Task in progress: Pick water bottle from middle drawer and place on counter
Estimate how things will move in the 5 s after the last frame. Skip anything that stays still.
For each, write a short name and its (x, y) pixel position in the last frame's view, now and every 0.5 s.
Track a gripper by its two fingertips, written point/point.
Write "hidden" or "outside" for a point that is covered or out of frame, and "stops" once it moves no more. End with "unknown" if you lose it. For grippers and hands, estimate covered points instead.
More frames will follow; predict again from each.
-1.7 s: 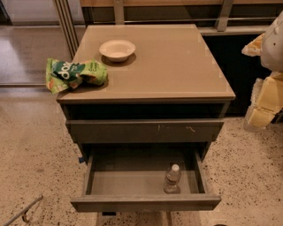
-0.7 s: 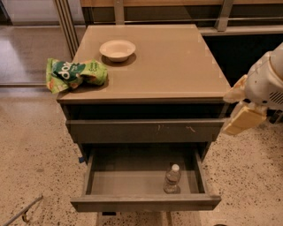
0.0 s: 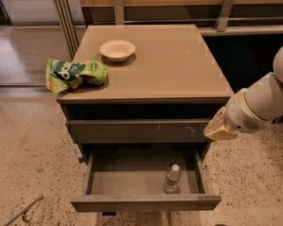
robot gripper with yellow fingers: (205, 131)/(205, 136) (206, 133)/(206, 138) (208, 145)/(208, 149) (208, 155)/(209, 160) (207, 157)/(207, 163) (203, 161)/(204, 167) (199, 163)/(198, 173) (195, 162)/(193, 184) (194, 157)/(191, 196) (186, 158)/(182, 195) (178, 158)/(175, 194)

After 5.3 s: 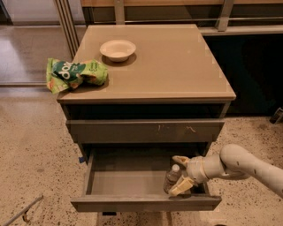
clear plastic water bottle: (172, 179) (172, 180) (172, 180) (173, 179) (174, 174) (176, 159) (180, 135) (181, 129) (182, 121) (184, 104) (186, 87)
robot gripper with yellow fingers: (173, 158)/(170, 194) (170, 164)/(168, 185) (169, 166)/(168, 182) (169, 166)/(168, 181) (169, 164)/(168, 179) (172, 146)/(171, 162) (177, 119)/(174, 135) (179, 111)/(175, 128) (180, 102)/(176, 119) (183, 83)/(179, 100) (185, 65)/(181, 82)

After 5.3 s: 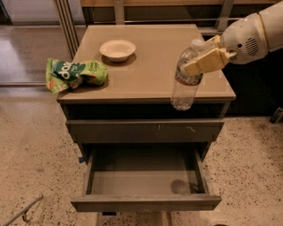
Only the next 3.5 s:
clear plastic water bottle: (187, 75) (185, 70) (182, 64) (179, 60) (176, 60) stops
robot gripper with yellow fingers: (187, 53)/(182, 70) (184, 48)/(179, 63) (180, 43)/(176, 56) (176, 41)/(172, 52) (173, 42)/(169, 53) (173, 42)/(169, 53) (174, 40)/(169, 55) (176, 39)/(169, 57)

